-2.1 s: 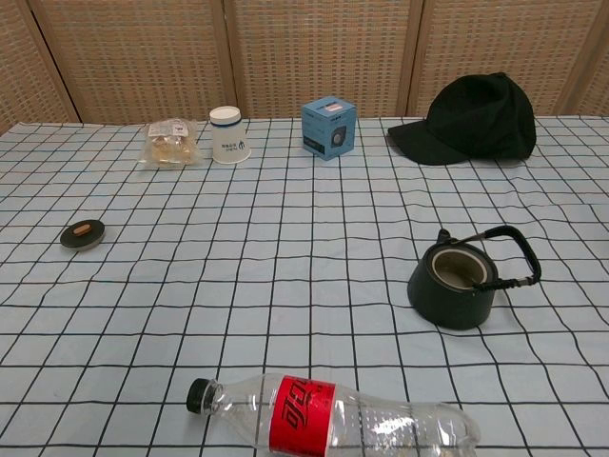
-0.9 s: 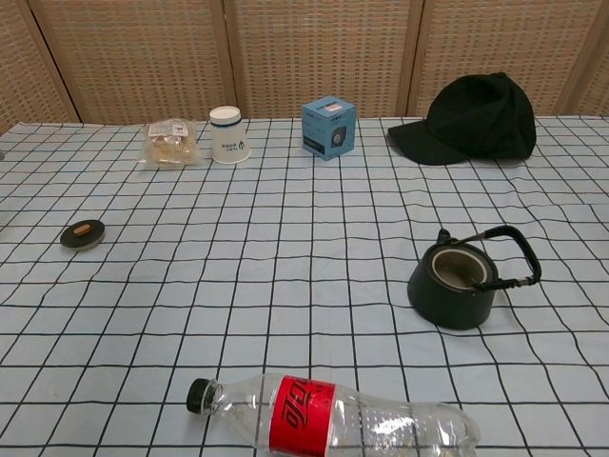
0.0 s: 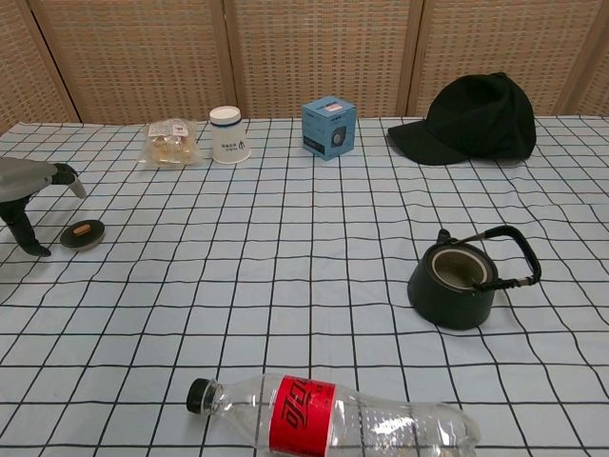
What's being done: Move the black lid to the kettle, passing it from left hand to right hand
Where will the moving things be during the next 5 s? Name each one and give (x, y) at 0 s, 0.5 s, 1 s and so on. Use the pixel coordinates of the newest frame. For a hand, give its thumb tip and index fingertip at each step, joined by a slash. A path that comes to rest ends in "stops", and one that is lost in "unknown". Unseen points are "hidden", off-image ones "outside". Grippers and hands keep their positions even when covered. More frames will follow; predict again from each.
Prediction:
black round lid with brown knob: (83, 235) (83, 235) (84, 234) (87, 231) (93, 211) (116, 187) (173, 186) (249, 201) (320, 225) (325, 229) (320, 241)
left robot hand: (50, 254)/(85, 197) (69, 256)/(98, 208) (80, 253)/(105, 213) (85, 250)/(106, 218) (91, 229)/(111, 197) (114, 207)/(134, 173) (170, 206)/(192, 171) (242, 222)/(268, 187) (311, 247)/(336, 212) (306, 242)/(340, 196) (193, 221)/(237, 138)

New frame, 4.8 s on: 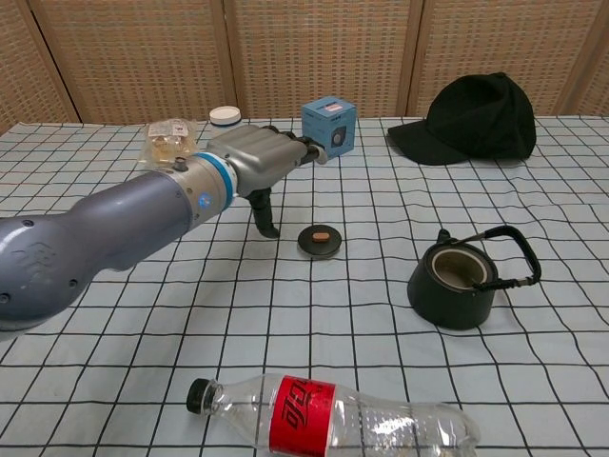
black round lid with brown knob: (320, 241) (320, 241) (320, 241) (320, 241) (320, 241) (320, 241) (320, 241) (320, 241) (320, 239) (319, 237) (320, 225)
left robot hand: (279, 235)/(325, 162) (65, 199)/(104, 103) outside outside outside outside outside outside outside outside outside
right robot hand: outside outside outside (506, 168)/(472, 82) (405, 217)/(378, 155) (351, 244)/(329, 196) (335, 255)/(316, 212) (322, 262)/(309, 222) (320, 260)/(307, 226) (319, 258)/(306, 223) (320, 247)/(308, 211)

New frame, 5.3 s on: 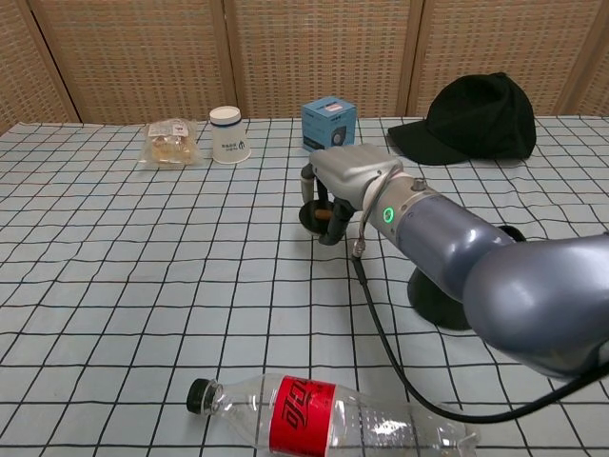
black round lid with brown knob: (321, 218) (373, 197) (428, 213) (451, 230) (467, 239) (472, 246) (471, 255) (466, 264) stops
right robot hand: (321, 241)/(308, 204) (373, 222)/(357, 181) (429, 239)/(410, 198) (453, 255)/(431, 213) (468, 265)/(446, 222) (473, 272)/(451, 228) (473, 278)/(450, 232) (478, 276)/(456, 231) (485, 248)/(468, 227) (489, 232)/(474, 237) (489, 233)/(475, 255)

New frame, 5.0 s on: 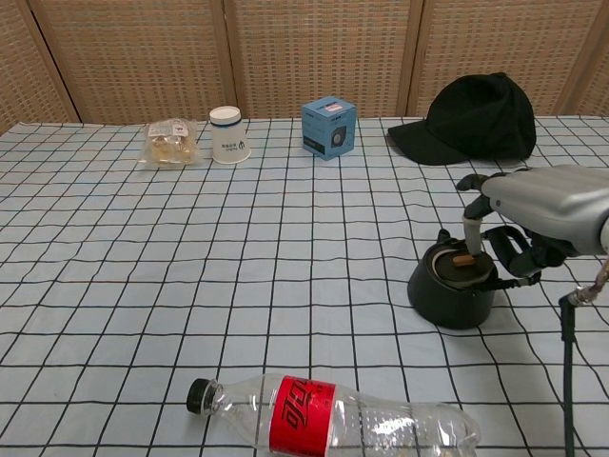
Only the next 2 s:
right robot hand: (489, 233)/(475, 255) (486, 244)/(469, 266) (505, 213)/(483, 228) outside outside

